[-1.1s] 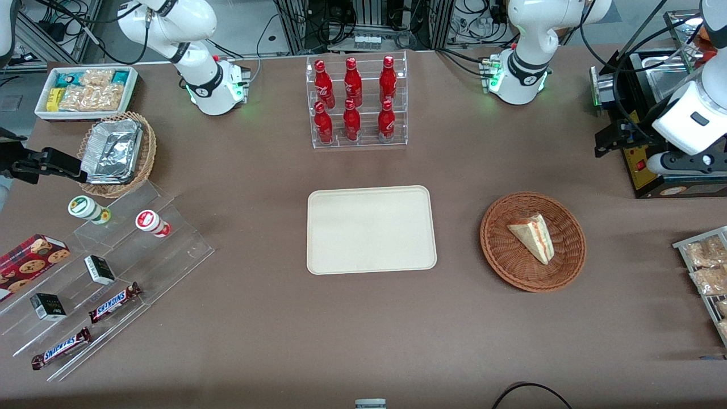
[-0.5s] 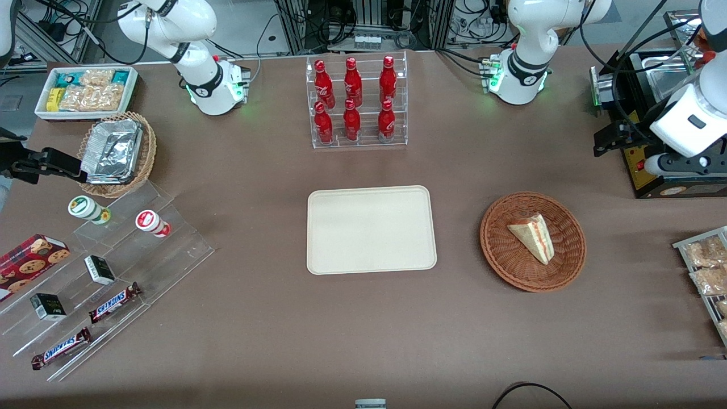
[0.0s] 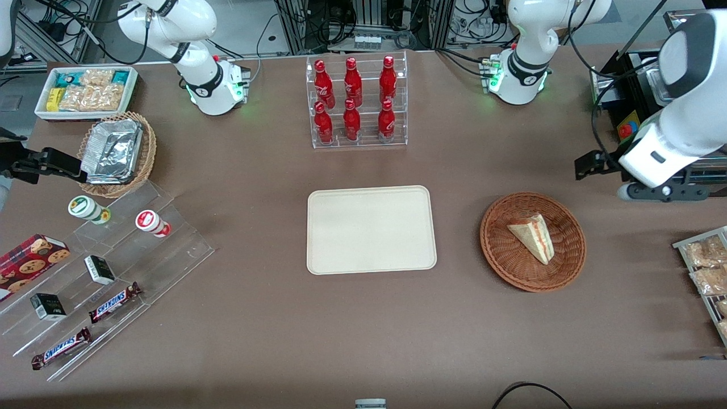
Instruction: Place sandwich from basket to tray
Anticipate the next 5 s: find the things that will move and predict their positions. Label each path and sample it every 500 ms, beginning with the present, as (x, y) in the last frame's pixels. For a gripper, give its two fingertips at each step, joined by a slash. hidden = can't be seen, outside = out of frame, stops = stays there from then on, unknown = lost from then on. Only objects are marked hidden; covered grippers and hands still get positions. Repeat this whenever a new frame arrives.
triangular sandwich: (534, 237) (534, 237) (534, 237) (534, 237) (534, 237) (534, 237) (534, 237) (534, 238) (539, 239) (537, 241) (496, 240)
gripper: (579, 177)/(621, 177) (556, 198)/(594, 199) (544, 216)/(578, 212) (538, 228)/(564, 212) (531, 233)/(552, 213) (529, 234)/(551, 215) (524, 239)/(546, 220) (526, 236)/(540, 224) (537, 233)/(543, 228) (543, 233)/(548, 230) (498, 229)/(503, 228)

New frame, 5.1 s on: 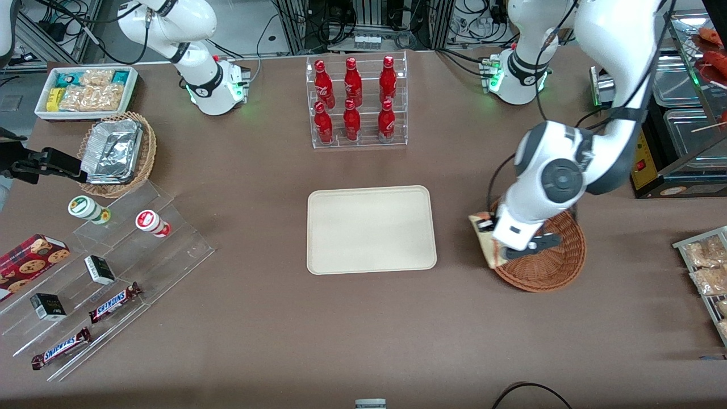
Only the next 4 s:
triangular sandwich: (490, 240) (420, 238) (389, 233) (381, 231) stops
gripper: (487, 228)/(493, 227) (419, 226)/(425, 225) (386, 222)/(391, 221) (376, 218)/(381, 217) (372, 223)/(385, 219) (363, 228)/(395, 218) (394, 236)/(428, 224) (452, 246)/(489, 236) (520, 232)/(561, 226)

